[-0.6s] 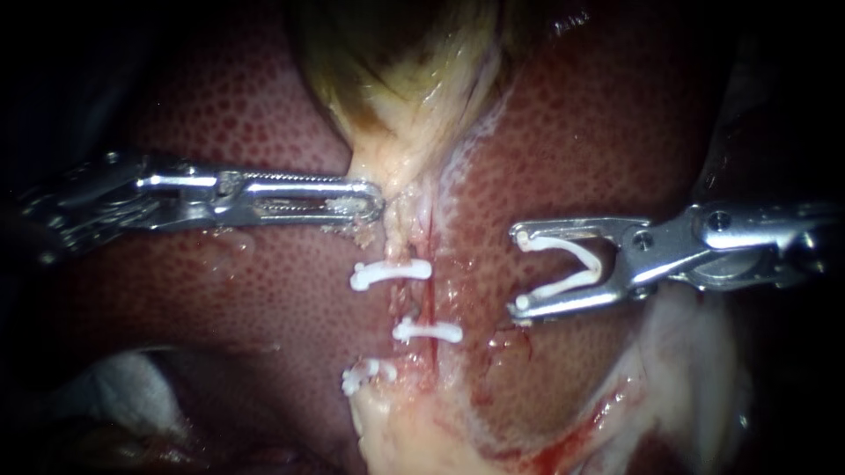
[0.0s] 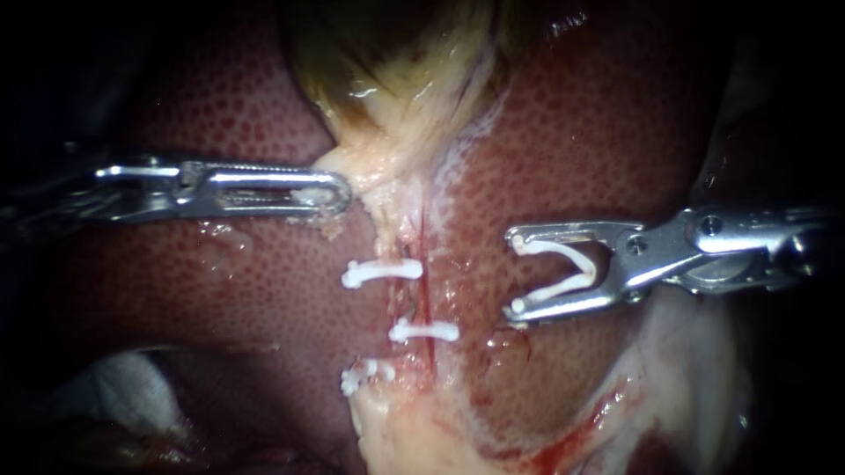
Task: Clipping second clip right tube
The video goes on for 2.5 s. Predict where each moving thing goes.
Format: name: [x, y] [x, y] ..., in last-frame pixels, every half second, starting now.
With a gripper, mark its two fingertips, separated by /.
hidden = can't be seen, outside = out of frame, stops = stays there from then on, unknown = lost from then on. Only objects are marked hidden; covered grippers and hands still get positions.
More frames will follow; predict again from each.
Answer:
white surgical clip: [554, 273] [505, 285] [455, 298] [412, 312] [401, 330] [396, 326]
gallbladder with tubes: [393, 110] [387, 108] [381, 107] stops
left gripper: [349, 187]/[347, 201] [331, 180]/[330, 193] [314, 172]/[312, 186] [301, 167]/[299, 181] stops
right gripper: [508, 235]/[507, 318] [464, 248]/[458, 326] [420, 260]/[410, 335] [381, 277]/[369, 345] [368, 304]/[362, 358] [362, 311]/[355, 347]

